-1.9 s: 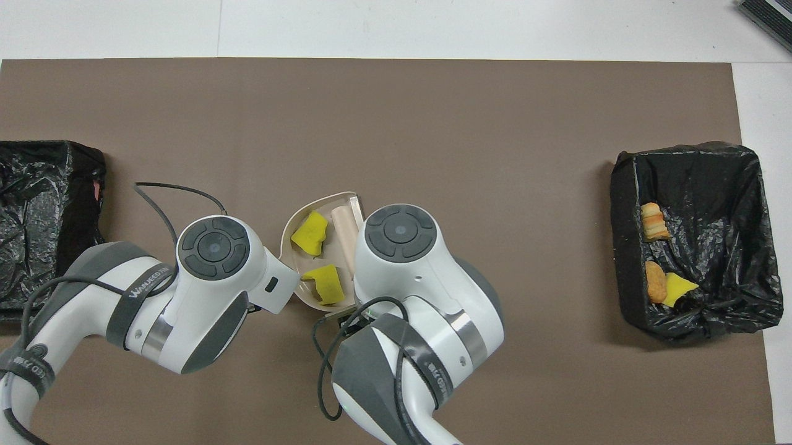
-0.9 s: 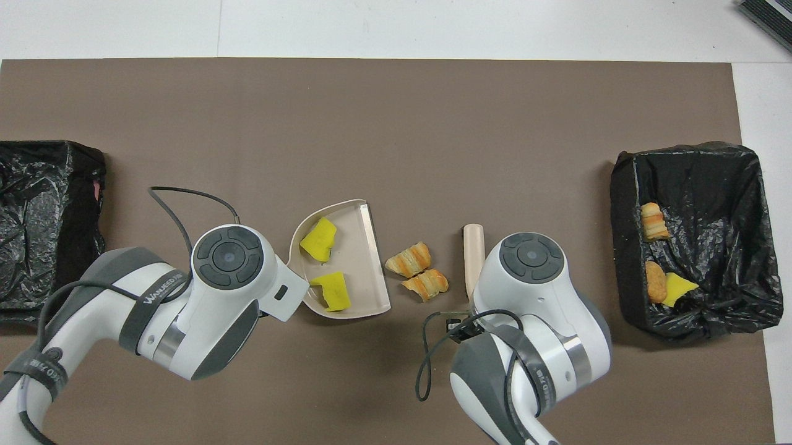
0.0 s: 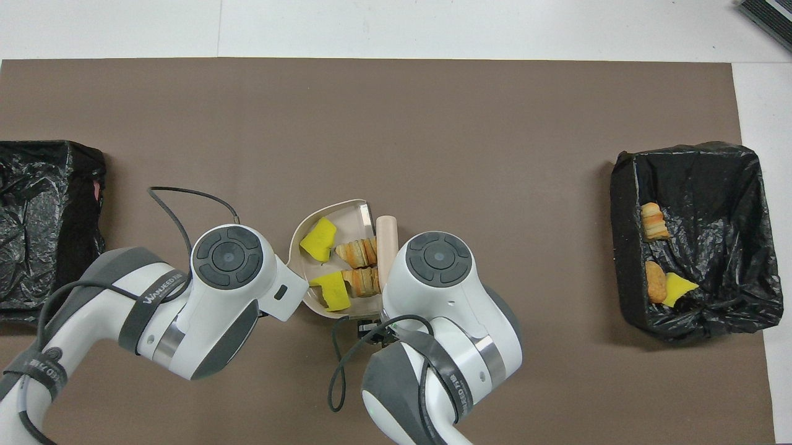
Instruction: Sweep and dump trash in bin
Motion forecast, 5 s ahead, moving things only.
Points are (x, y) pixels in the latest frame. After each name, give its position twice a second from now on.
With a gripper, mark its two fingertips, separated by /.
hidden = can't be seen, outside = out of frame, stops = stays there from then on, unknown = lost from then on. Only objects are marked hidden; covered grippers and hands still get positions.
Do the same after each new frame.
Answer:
beige dustpan: (329, 263) (317, 255) (233, 221) (107, 181) (0, 187) (0, 235) hidden hidden hidden hidden hidden
beige hand brush: (390, 290) (379, 282) (389, 310) (375, 362) (360, 383) stops
yellow sponge piece: (318, 239) (308, 231) (217, 207) (90, 169) hidden hidden hidden hidden hidden hidden hidden
notched yellow sponge piece: (330, 290) (327, 281) (253, 246) (137, 200) (15, 193) hidden hidden hidden hidden hidden (0, 231)
striped pastry piece: (356, 252) (348, 241) (261, 199) (129, 147) (0, 140) hidden hidden (14, 271) (12, 265) stops
striped pastry piece: (363, 282) (354, 270) (280, 223) (159, 167) (32, 151) hidden hidden (40, 256) stops
robot's left gripper: (257, 287)/(254, 271) (253, 286)/(248, 271) (177, 278)/(166, 266) (51, 259)/(34, 249) outside outside outside outside outside outside outside
robot's right gripper: (400, 340)/(386, 340) (389, 335)/(376, 337) (403, 360)/(388, 361) (384, 416)/(370, 417) (368, 433)/(355, 433) (366, 436)/(352, 436) (371, 416)/(349, 415) (408, 327)/(361, 314) (503, 264)/(454, 249) (641, 246)/(585, 225) (733, 225)/(661, 208)

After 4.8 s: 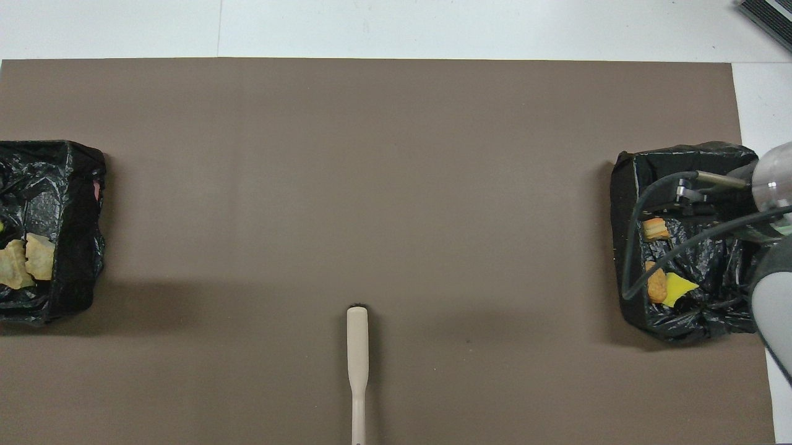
beige dustpan: hidden hidden (0, 216) (22, 168) (140, 149) (287, 167) (355, 173) (363, 172) (375, 169) stops
robot's left gripper: outside outside outside outside (100, 226)/(79, 219) (297, 241)/(279, 239) (356, 233)/(340, 232) (370, 229)/(355, 229) (379, 225)/(364, 225) (364, 207)/(319, 210) (262, 191)/(209, 197)
robot's right gripper: (710, 230)/(642, 213) (750, 210)/(676, 193) (737, 206)/(663, 192) (726, 209)/(652, 196) (726, 209)/(652, 196) (732, 208)/(657, 195) (733, 208)/(659, 195) stops

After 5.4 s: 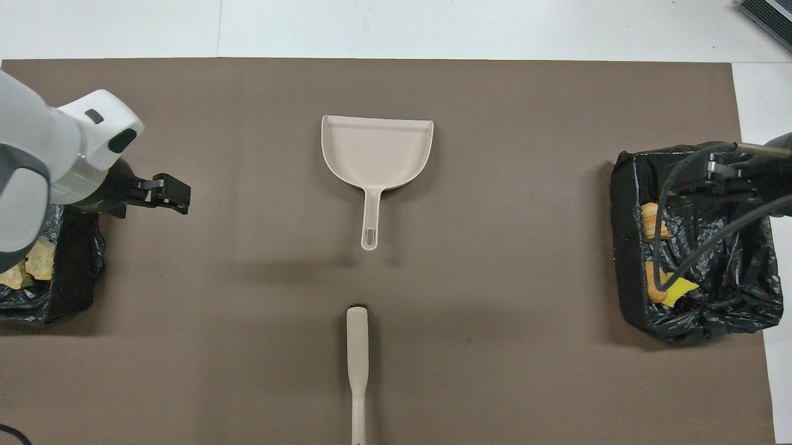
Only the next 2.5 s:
robot's left gripper: (179, 207)/(121, 211) (106, 206)/(40, 211) (81, 206)/(10, 211) (75, 205)/(4, 211) (69, 210)/outside (61, 221)/outside

